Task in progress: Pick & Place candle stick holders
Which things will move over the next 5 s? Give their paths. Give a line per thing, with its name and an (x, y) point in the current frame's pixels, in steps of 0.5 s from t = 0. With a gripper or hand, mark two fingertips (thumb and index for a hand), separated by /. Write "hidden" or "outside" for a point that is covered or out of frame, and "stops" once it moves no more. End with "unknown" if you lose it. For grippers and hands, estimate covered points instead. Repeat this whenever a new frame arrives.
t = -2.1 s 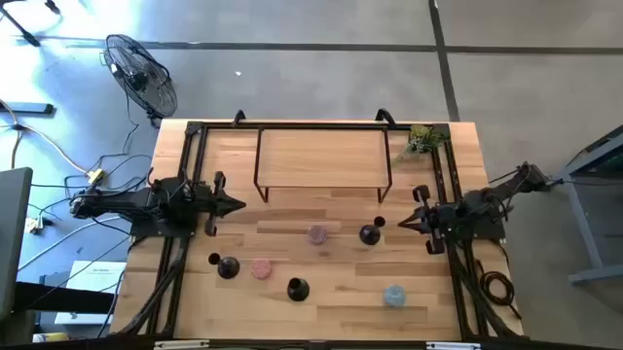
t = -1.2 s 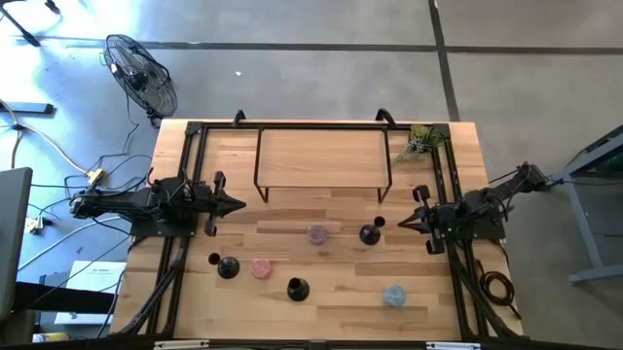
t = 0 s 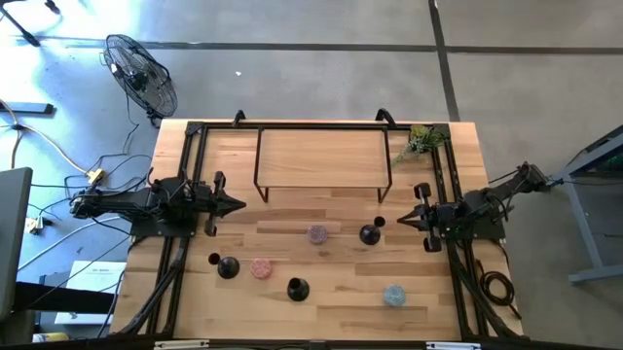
robot's left gripper: (246, 205)/(246, 205) (246, 205)/(246, 205) (247, 195)/(247, 198) (243, 185)/(242, 195) (229, 185)/(225, 197) (226, 185)/(221, 197) (223, 199)/(215, 212) (223, 200)/(215, 213) stops
robot's right gripper: (397, 221)/(397, 221) (398, 219)/(398, 218) (400, 213)/(399, 207) (409, 200)/(409, 187) (426, 177)/(428, 163) (401, 188)/(402, 174) (382, 210)/(387, 198) (384, 222)/(392, 215) (378, 224)/(387, 218) (380, 220)/(390, 214) (382, 221)/(392, 216)

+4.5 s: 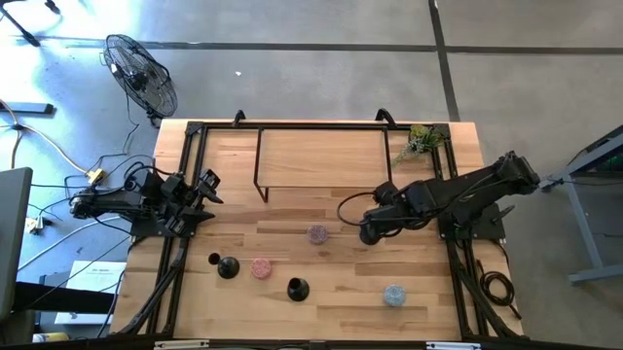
black candlestick holder: (372, 231) (372, 231) (372, 231) (372, 231) hidden hidden hidden hidden (356, 149) (361, 132) (363, 132)
robot's left gripper: (224, 203)/(217, 216) (226, 204)/(218, 216) (226, 204)/(218, 217) (227, 205)/(219, 217) (228, 206)/(221, 218) (229, 206)/(221, 218) (228, 205)/(221, 218) (232, 207)/(225, 219) (234, 209)/(227, 221) (234, 208)/(227, 220) (236, 204)/(231, 216)
robot's right gripper: (380, 220)/(390, 214) (382, 221)/(392, 215) (383, 221)/(392, 215) (378, 220)/(387, 214) (381, 216)/(381, 215) (380, 216)/(380, 216) (369, 217)/(369, 217) (362, 198)/(362, 198) (375, 145)/(375, 145) (377, 118)/(377, 118) (371, 122)/(371, 122)

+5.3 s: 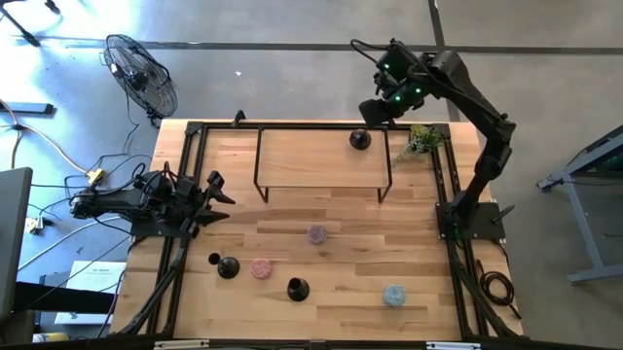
robot's left gripper: (236, 204)/(231, 216) (238, 205)/(233, 217) (238, 205)/(233, 217) (239, 206)/(234, 218) (239, 207)/(234, 218) (239, 207)/(234, 218) (240, 205)/(234, 217) (240, 205)/(235, 216) (236, 201)/(230, 213) (237, 197)/(224, 220) (213, 185)/(196, 212)
robot's right gripper: (373, 120)/(373, 120) (372, 122)/(372, 122) (372, 126)/(373, 126) (364, 124)/(370, 122) (364, 124)/(370, 122) (369, 114)/(374, 112) (376, 122)/(380, 121) (385, 163)/(389, 157) (364, 215)/(366, 208) (356, 234)/(357, 227) (358, 236)/(360, 228)

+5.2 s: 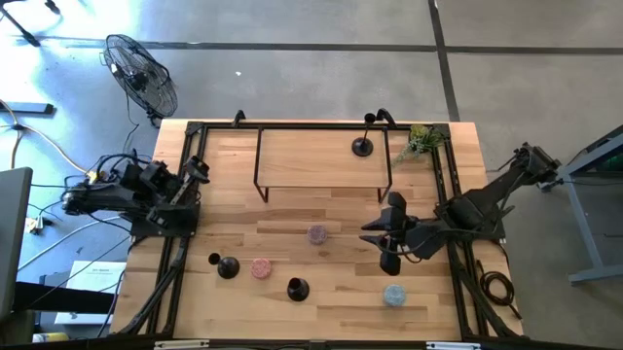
robot's left gripper: (213, 182)/(194, 210) (264, 192)/(249, 217) (269, 228)/(259, 256) (271, 241)/(261, 268) (267, 254)/(255, 279) (266, 258)/(255, 283) (265, 258)/(254, 281) (268, 253)/(259, 276) (267, 255)/(258, 278) stops
robot's right gripper: (360, 238)/(361, 231) (364, 249)/(365, 241) (369, 253)/(371, 245) (369, 253)/(371, 245) (364, 268)/(365, 260) (365, 276)/(366, 267) (365, 277)/(366, 268) (365, 277)/(366, 268) (364, 280)/(364, 272) stops

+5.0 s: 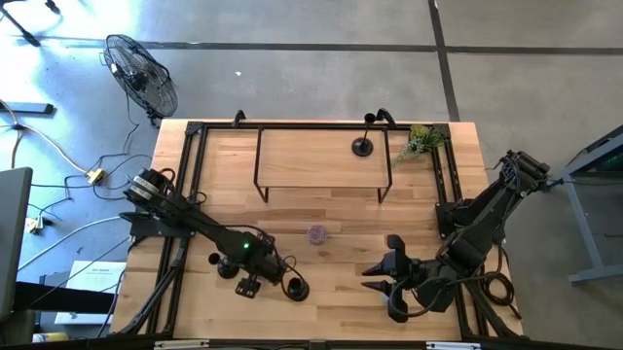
robot's left gripper: (266, 259)/(258, 282) (267, 258)/(259, 281) (266, 258)/(259, 281) (266, 257)/(260, 277) (268, 257)/(263, 275) (265, 254)/(261, 273) (256, 245)/(253, 266) (263, 230)/(259, 252) (270, 197)/(267, 220) (272, 154)/(272, 174) (273, 124)/(277, 141)
robot's right gripper: (362, 285)/(363, 277) (362, 285)/(363, 277) (362, 285)/(363, 277) (362, 285)/(363, 277) (362, 285)/(362, 276) (365, 289)/(365, 281) (371, 295)/(371, 287) (371, 295)/(371, 287) (370, 293)/(370, 286) stops

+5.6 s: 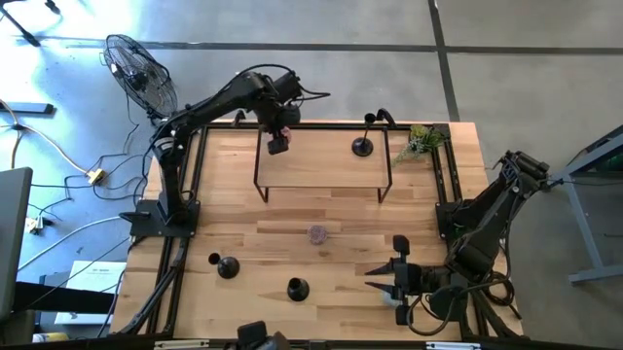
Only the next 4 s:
human hand: outside outside (233, 348)/(227, 340) (232, 346)/(225, 333) (229, 345)/(220, 330) outside outside outside outside
robot's left gripper: (279, 133)/(282, 149) (271, 135)/(276, 149) (272, 135)/(276, 150) (270, 134)/(275, 153) (266, 127)/(271, 147) (276, 121)/(280, 143) (292, 147)/(292, 171) (287, 192)/(287, 221) (265, 245)/(261, 279)
robot's right gripper: (365, 283)/(365, 276) (365, 283)/(365, 276) (365, 283)/(365, 276) (365, 283)/(365, 276) (365, 283)/(365, 276) (365, 283)/(365, 276) (366, 286)/(366, 278) (365, 289)/(365, 282) (363, 307)/(362, 299)

